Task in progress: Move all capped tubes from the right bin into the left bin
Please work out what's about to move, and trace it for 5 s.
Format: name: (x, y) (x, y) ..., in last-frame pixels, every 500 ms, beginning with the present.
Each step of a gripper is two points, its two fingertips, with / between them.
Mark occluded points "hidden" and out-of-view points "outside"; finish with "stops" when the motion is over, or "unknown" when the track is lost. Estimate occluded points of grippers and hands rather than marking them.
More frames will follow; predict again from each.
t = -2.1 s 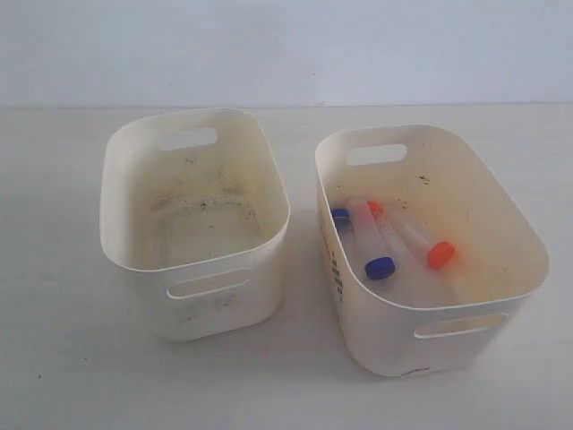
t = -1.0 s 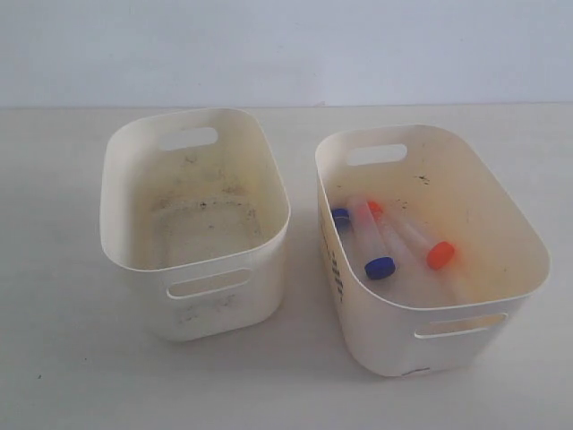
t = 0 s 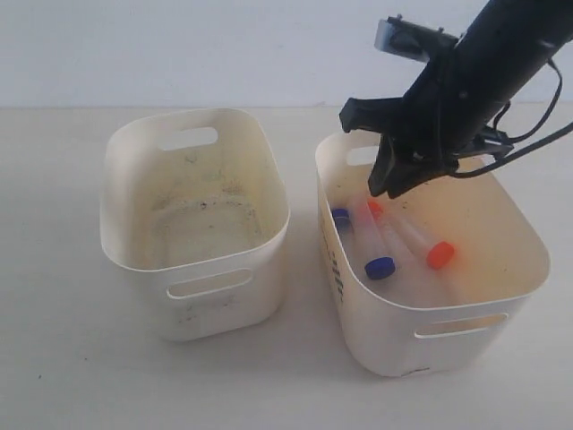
clear tube with blue cap: (370, 238) (370, 238) (370, 238) (370, 238) (370, 238) (370, 238) (372, 240) (377, 244) (380, 245) (375, 245) (369, 245)
clear tube with orange cap: (421, 239) (421, 239) (421, 239) (421, 239) (421, 239) (421, 239) (422, 240) (426, 242) (430, 243) stops
robot's right gripper: (369, 186)/(386, 188) (373, 195)/(390, 196) (357, 198)/(374, 197) (383, 222)/(400, 221) (369, 227)/(408, 223) (357, 222)/(412, 218) (358, 254)/(411, 249) (362, 262)/(409, 257) (359, 266)/(419, 258) (354, 248)/(422, 239) (378, 233)/(387, 232)

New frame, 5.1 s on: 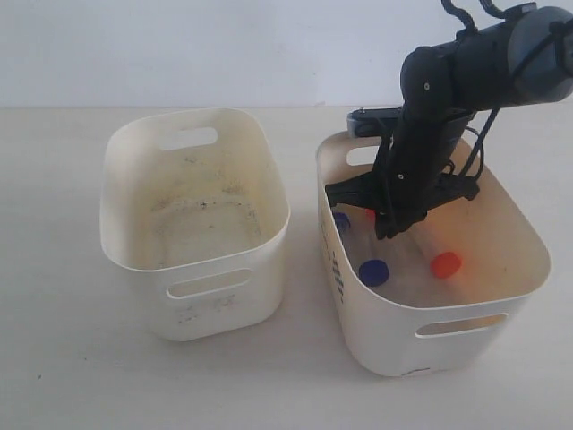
clear tube with blue cap: (368, 245) (370, 245) (373, 245) (377, 244) (381, 244) (385, 244) (389, 243) (399, 244) stops
clear tube with orange cap: (392, 238) (396, 238) (398, 238) (406, 237) (413, 236) (420, 236) (424, 236) stops
clear tube with orange cap: (432, 245) (432, 245) (432, 245) (436, 245) (440, 246) (444, 247) (449, 248) stops
clear tube with blue cap: (346, 245) (346, 245) (346, 245) (349, 244) (352, 243) stops
white bin with black print: (432, 251) (433, 251) (433, 251) (436, 250) (438, 250) (441, 249) (446, 248) (449, 248) (448, 248) (446, 248) (443, 248)
robot's right gripper: (380, 232)/(386, 231) (384, 229)/(394, 228) (381, 230)/(401, 227) (376, 230)/(416, 222) (383, 230)/(423, 221) (393, 230)/(437, 222) (394, 237)/(438, 229) (394, 239)/(437, 232) (393, 239)/(436, 233) (400, 236)/(418, 235) (379, 233)/(417, 232)

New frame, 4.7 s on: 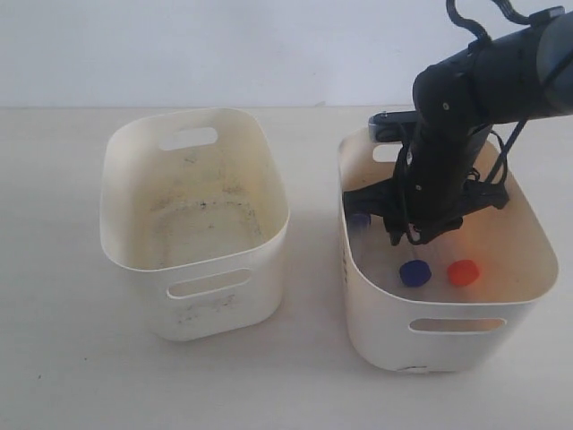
clear tube with blue cap: (405, 245) (402, 245) (399, 245) (398, 246) (404, 218) (354, 148) (305, 133) (259, 200) (240, 228) stops
clear tube with orange cap: (428, 237) (424, 237) (422, 237) (422, 237) (417, 237) (416, 238) (416, 238) (420, 236) stops
robot's right gripper: (392, 236)/(423, 234) (378, 232)/(416, 232) (377, 247)/(414, 246) (380, 259)/(409, 259) (382, 230)/(410, 229) (374, 125)/(405, 128) (230, 115)/(263, 119) (190, 157)/(236, 156) (379, 130)/(380, 130) (417, 206)/(418, 206) (408, 227)/(409, 227)

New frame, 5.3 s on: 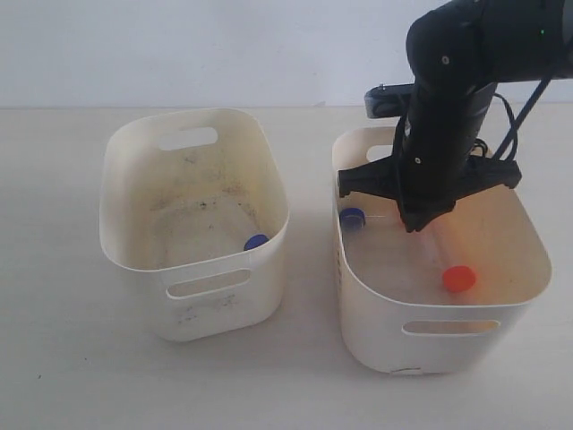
clear tube with orange cap: (422, 236) (422, 236) (422, 236) (422, 236) (420, 236) (419, 236) (420, 211) (421, 179) (326, 91) (198, 179) (172, 263)
robot's right gripper: (409, 222)/(411, 222) (391, 218)/(424, 216) (389, 218)/(421, 216) (395, 231)/(434, 229) (387, 250)/(441, 246) (385, 266)/(437, 262) (390, 258)/(418, 256) (400, 202)/(431, 200) (241, 84)/(276, 90) (184, 168)/(242, 167) (204, 138)/(247, 129)

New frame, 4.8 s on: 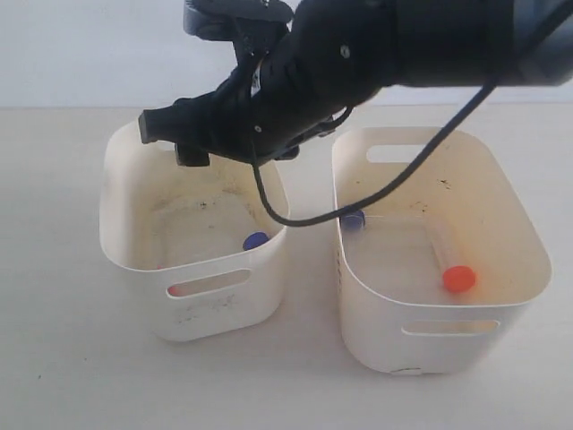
robot's right gripper: (175, 154)/(239, 150) (326, 89)/(328, 88) (393, 169)/(394, 169) (369, 225)/(370, 225) (373, 236)/(374, 236) (368, 239)/(369, 240) (352, 232)/(382, 236) (392, 216)/(425, 217) (394, 215)/(429, 213) (406, 214)/(449, 208) (401, 217)/(458, 211)

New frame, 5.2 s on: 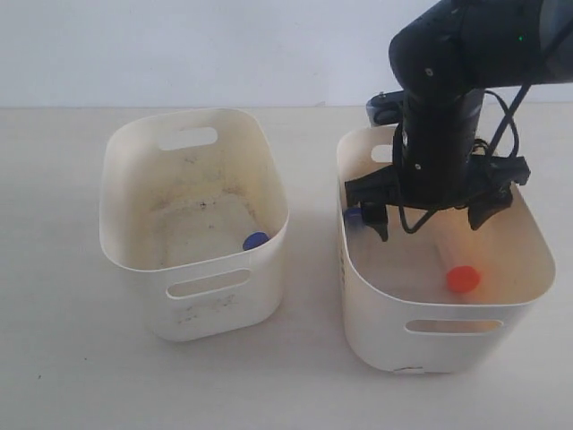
robot's right gripper: (386, 231)/(469, 220) (387, 245)/(464, 232) (392, 241)/(470, 228) (399, 256)/(474, 242) (399, 254)/(469, 241) (400, 255)/(471, 242) (399, 257)/(471, 246) (396, 266)/(467, 255) (400, 273)/(469, 259) (403, 268)/(471, 254) (425, 266)/(477, 254)

